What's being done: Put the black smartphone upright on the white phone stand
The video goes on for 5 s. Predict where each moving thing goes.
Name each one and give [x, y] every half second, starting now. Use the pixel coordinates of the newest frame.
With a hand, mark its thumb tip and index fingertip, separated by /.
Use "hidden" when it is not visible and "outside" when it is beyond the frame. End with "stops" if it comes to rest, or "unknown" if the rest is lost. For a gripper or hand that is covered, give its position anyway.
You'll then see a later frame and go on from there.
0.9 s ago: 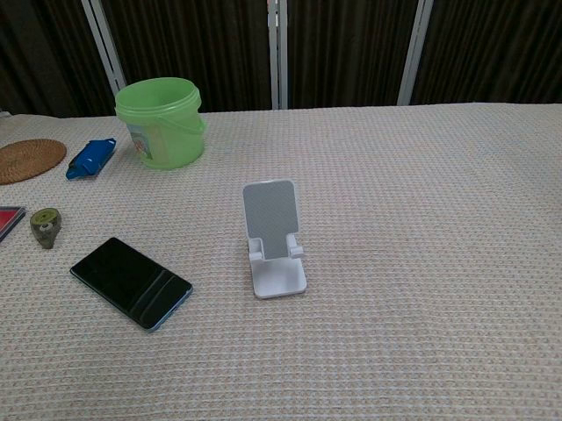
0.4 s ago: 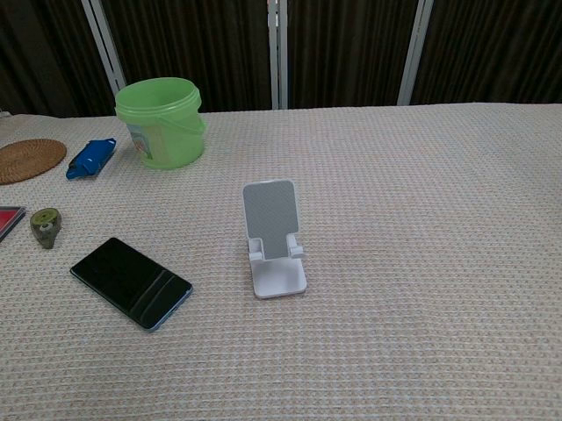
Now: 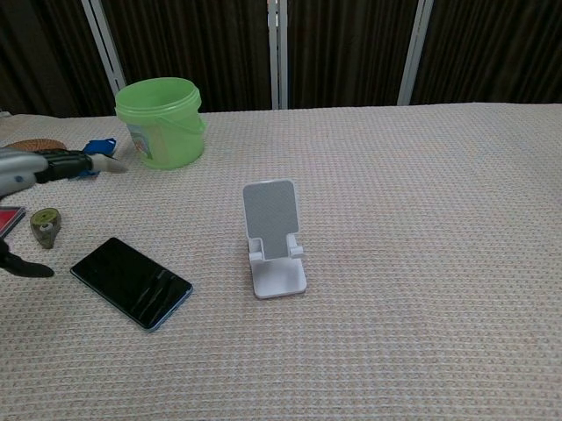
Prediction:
black smartphone: [131, 283] [131, 283] [126, 286] [122, 259] [157, 183] [225, 156] [266, 168] [281, 174] [271, 180] [270, 189] [270, 187]
silver robot hand: [52, 273]/[126, 168] [93, 303]/[164, 233] [108, 314]/[164, 259] [110, 290]/[158, 238] [138, 214]/[192, 168] [195, 178]/[261, 156] [231, 187]/[304, 182] [246, 195]/[321, 195] [238, 199]/[313, 203] [235, 208]/[311, 216] [233, 188]/[343, 187]

